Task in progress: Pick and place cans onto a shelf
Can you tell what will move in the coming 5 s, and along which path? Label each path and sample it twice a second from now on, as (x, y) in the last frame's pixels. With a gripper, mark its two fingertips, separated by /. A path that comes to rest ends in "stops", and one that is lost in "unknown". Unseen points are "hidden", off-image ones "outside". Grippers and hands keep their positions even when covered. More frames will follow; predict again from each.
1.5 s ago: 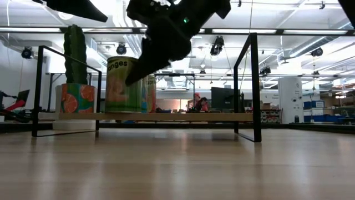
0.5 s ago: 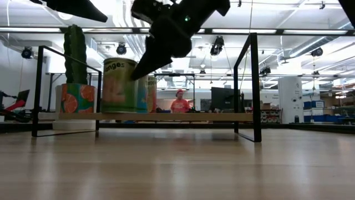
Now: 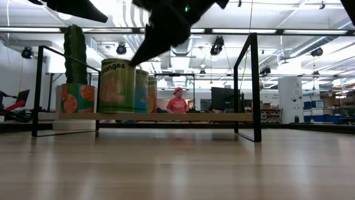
robot's left gripper: (107, 20)/(107, 20) (107, 20)/(107, 20) (107, 20)/(107, 20) (107, 20)/(107, 20) (107, 20)/(107, 20) (107, 20)/(107, 20) (107, 20)/(107, 20) outside outside outside outside
robot's right gripper: (134, 66)/(134, 66) (114, 46)/(114, 46) (115, 64)/(115, 64) (120, 69)/(120, 69) (120, 67)/(120, 67) (123, 58)/(123, 58) (161, 47)/(161, 47) (236, 0)/(236, 0) outside outside outside

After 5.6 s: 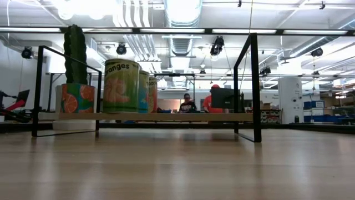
blue cherries can: hidden hidden hidden hidden (312, 10) (228, 17) (182, 45) (173, 72) (169, 81) (169, 85) (169, 89)
robot's right gripper: outside outside outside outside outside outside (182, 26)/(185, 35) (176, 61)/(182, 65) (174, 70)/(179, 74) (171, 73)/(176, 75) (170, 73)/(175, 76)

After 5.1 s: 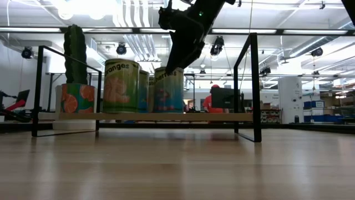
robot's right gripper: (170, 73)/(174, 76) (175, 53)/(178, 59) (194, 74)/(194, 74) (183, 77)/(183, 77) (186, 65)/(186, 65) (170, 37)/(170, 37) (162, 71)/(162, 71) (164, 78)/(164, 78) (167, 77)/(167, 77) (178, 14)/(178, 14) (196, 0)/(195, 0)

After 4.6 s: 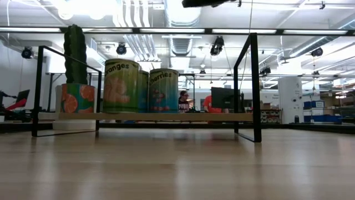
purple peaches can: hidden hidden hidden hidden hidden hidden hidden hidden (3, 3) (140, 4) (156, 41)
robot's left gripper: outside outside outside outside outside outside outside outside outside outside (167, 25)/(181, 15)
robot's right gripper: (183, 7)/(182, 7) outside (201, 4)/(201, 4) (203, 7)/(203, 7) (204, 8)/(203, 8) (204, 8)/(204, 8) (205, 9)/(204, 10) (205, 10)/(205, 10) (211, 12)/(210, 12) outside outside

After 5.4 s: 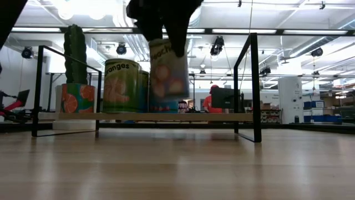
purple peaches can: (169, 69) (169, 78) (169, 83) (169, 83) (169, 83) (169, 83) (169, 83) (169, 83) (168, 83) (169, 84) (166, 84)
robot's left gripper: (160, 55)/(177, 54) (162, 62)/(181, 61) (170, 57)/(188, 56) outside outside outside outside stops
robot's right gripper: outside outside outside outside outside outside (188, 29)/(188, 29) (181, 60)/(181, 60) (181, 64)/(181, 64) (189, 70)/(189, 70) (193, 73)/(193, 73)

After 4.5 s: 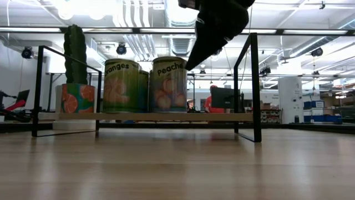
purple peaches can: (169, 84) (166, 84) (160, 84) (159, 84) stops
robot's right gripper: (189, 70)/(189, 70) (193, 73)/(193, 73) (182, 67)/(182, 67) (181, 67)/(181, 67) (173, 66)/(173, 66) (174, 65)/(174, 65) (221, 5)/(221, 5) (324, 56)/(324, 56) outside outside outside

